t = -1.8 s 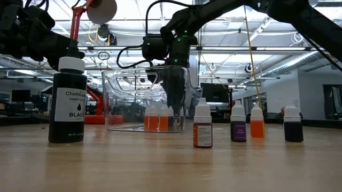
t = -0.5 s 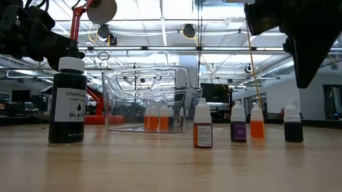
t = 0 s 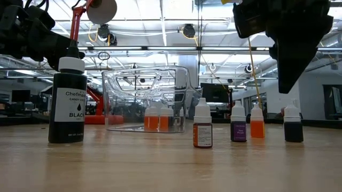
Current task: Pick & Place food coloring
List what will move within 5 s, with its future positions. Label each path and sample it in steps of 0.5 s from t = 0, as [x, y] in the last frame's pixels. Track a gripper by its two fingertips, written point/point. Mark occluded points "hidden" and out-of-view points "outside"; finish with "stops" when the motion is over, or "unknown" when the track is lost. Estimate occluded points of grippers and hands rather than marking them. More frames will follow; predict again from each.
small black dye bottle: [293, 122] [293, 122] [293, 122] [293, 122] [293, 122] [292, 119] [266, 86] [188, 25] [181, 80] [180, 103] [180, 117]
robot's right gripper: [286, 80]/[286, 86] [292, 99]/[289, 103] [295, 106]/[292, 109] [296, 116]/[293, 119] [295, 114]/[293, 117] [293, 111]/[292, 113] [270, 71]/[269, 73] [181, 15]/[182, 17] [180, 77]/[180, 78] [179, 96]/[179, 97] [185, 114]/[185, 114]

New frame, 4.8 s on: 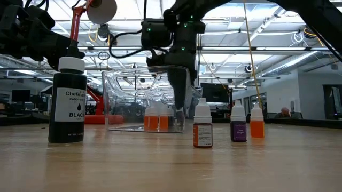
small orange dye bottle: [257, 121] [257, 121] [257, 121] [257, 121] [257, 121] [257, 121] [257, 121] [258, 121] [205, 73] [164, 48] [170, 80]
robot's right gripper: [183, 108]/[183, 108] [184, 116]/[184, 116] [183, 110]/[185, 111] [204, 62]/[207, 67] [254, 81]/[254, 84] [255, 103]/[255, 105] [256, 111]/[256, 112] [258, 111]/[258, 111] [195, 43]/[196, 44] [163, 43]/[163, 44] [173, 83]/[174, 83]

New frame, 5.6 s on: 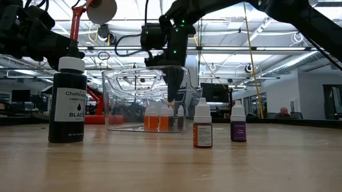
small orange dye bottle: [171, 100] [174, 111] [175, 117] stops
robot's right gripper: [174, 100]/[174, 100] [179, 113]/[180, 113] [178, 111]/[179, 111] [186, 84]/[187, 86] [234, 55]/[233, 59] [255, 103]/[248, 103] [242, 105]/[237, 106] [244, 118]/[238, 120] [244, 122]/[238, 123] [243, 122]/[238, 123] [227, 79]/[226, 81]

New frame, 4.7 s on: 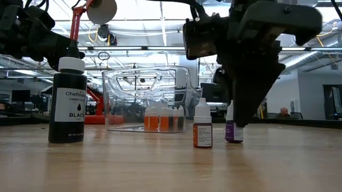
small red dye bottle: [203, 124] [203, 124] [203, 124] [203, 124] [203, 124] [203, 124] [203, 124] [203, 124] [203, 124] [188, 76] [166, 21]
robot's right gripper: [243, 122]/[241, 122] [198, 39]/[198, 40] [184, 35]/[184, 35] [178, 31]/[178, 31] outside/[190, 1] [218, 53]/[203, 63] [209, 95]/[196, 100] [208, 110]/[194, 113] [205, 109]/[195, 111] [197, 80]/[194, 82] [161, 5]/[161, 7]

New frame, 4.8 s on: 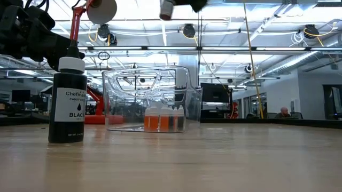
small red dye bottle: [168, 4] [163, 47] [158, 89] [156, 115] [155, 116] stops
robot's left gripper: [87, 52]/[78, 41] [87, 52]/[78, 41] [87, 52]/[78, 41] [87, 52]/[78, 41] [87, 52]/[78, 41] [87, 52]/[78, 41] [87, 52]/[78, 41] [87, 52]/[78, 41] [88, 40]/[79, 27] [75, 68]/[83, 57] [61, 86]/[76, 86]
robot's right gripper: [169, 0]/[168, 3] [169, 51]/[169, 52] [153, 96]/[153, 96] [154, 106]/[154, 106] [145, 102]/[148, 103] [144, 71]/[147, 74] [204, 36]/[203, 42] [254, 40]/[249, 46] [262, 56]/[257, 60] stops

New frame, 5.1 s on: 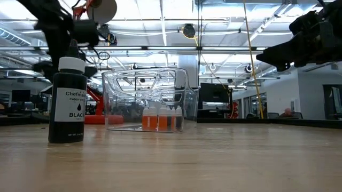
robot's left gripper: [65, 92]/[80, 93] [69, 114]/[82, 117] [73, 114]/[86, 117] [67, 113]/[79, 118] [72, 114]/[72, 114] [77, 114]/[77, 114] [77, 118]/[77, 118] [88, 125]/[88, 125] [108, 120]/[108, 120] [95, 103]/[95, 103] [80, 77]/[80, 77]

